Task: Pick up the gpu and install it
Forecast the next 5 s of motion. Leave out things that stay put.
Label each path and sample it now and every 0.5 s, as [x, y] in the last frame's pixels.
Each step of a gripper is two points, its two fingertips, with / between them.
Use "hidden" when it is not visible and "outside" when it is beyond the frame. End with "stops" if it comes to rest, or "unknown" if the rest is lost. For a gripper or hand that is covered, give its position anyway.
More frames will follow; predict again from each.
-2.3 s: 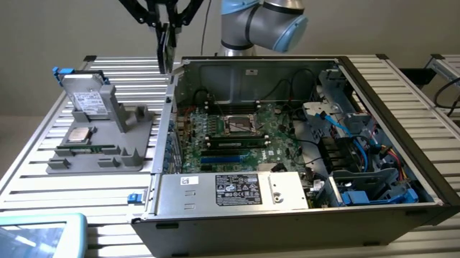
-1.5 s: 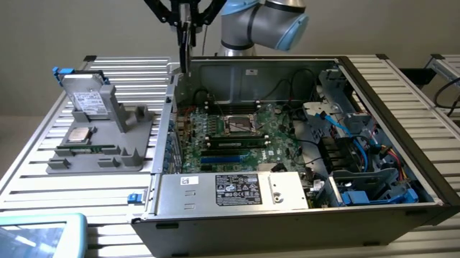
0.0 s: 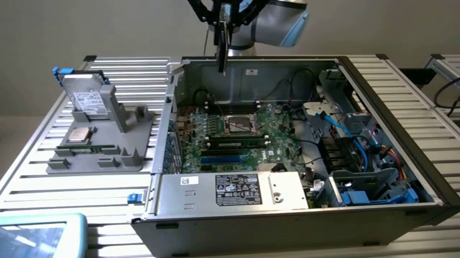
graphics card: [224, 45] [236, 44] [243, 44] [249, 45] [254, 45] [260, 46] [264, 47] stops
gripper: [226, 42]/[216, 41] [239, 42]/[229, 41] [247, 42]/[238, 41] [250, 43]/[241, 42] [255, 43]/[245, 43] [262, 44]/[252, 44] stops

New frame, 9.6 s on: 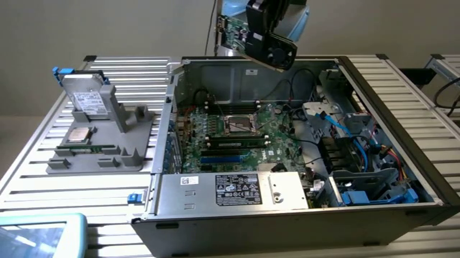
graphics card: [257, 43] [257, 43] [257, 44] [258, 44] [259, 45] [259, 47] [259, 48] [259, 49] stops
gripper: [262, 45]/[258, 49] [262, 45]/[258, 50] [263, 46]/[260, 50] [264, 46]/[263, 51] [265, 47]/[264, 52] [264, 47]/[265, 52] [265, 48]/[266, 54] stops

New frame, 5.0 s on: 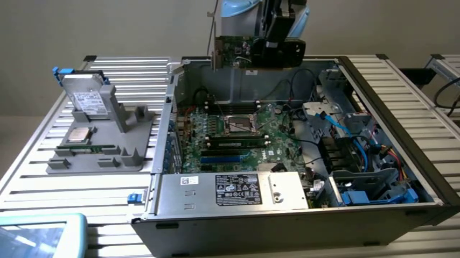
graphics card: [259, 52] [258, 55] [256, 57] [253, 60] [249, 63] [245, 65] [242, 70] [242, 75] [242, 80] [242, 85] [242, 88]
gripper: [265, 51]/[266, 57] [265, 54]/[266, 59] [264, 55]/[266, 61] [262, 57]/[263, 62] [258, 60]/[259, 65] [252, 64]/[253, 70] [249, 70]/[249, 76] [249, 75]/[249, 81] [248, 80]/[249, 85] [248, 85]/[249, 91] [249, 87]/[250, 93]

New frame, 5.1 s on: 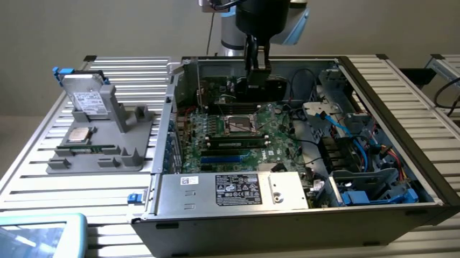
graphics card: [242, 89] [241, 90] [240, 92] [238, 96] [237, 101] [236, 105] [235, 109] [233, 112] [231, 115] [230, 119] [229, 122]
gripper: [249, 88]/[250, 94] [249, 89]/[250, 95] [248, 91]/[249, 97] [245, 94]/[246, 100] [243, 99]/[244, 105] [242, 103]/[243, 109] [242, 107]/[243, 113] [239, 110]/[240, 116] [237, 113]/[238, 119] [237, 116]/[238, 122] [236, 120]/[236, 126]

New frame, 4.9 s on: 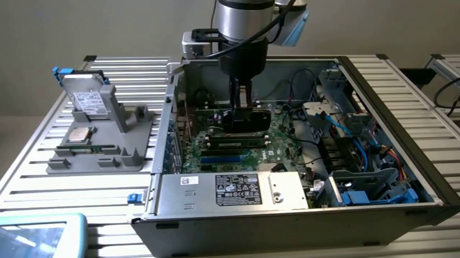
graphics card: [229, 122] [228, 125] [228, 127] [227, 129] [224, 130] [223, 134] [223, 139] [222, 142] [221, 145] stops
gripper: [236, 119]/[236, 125] [234, 122]/[235, 128] [233, 125]/[234, 131] [233, 125]/[234, 131] [230, 126]/[231, 133] [230, 130]/[230, 137] [230, 135]/[230, 141] [229, 139]/[230, 146] [228, 141]/[228, 148] stops

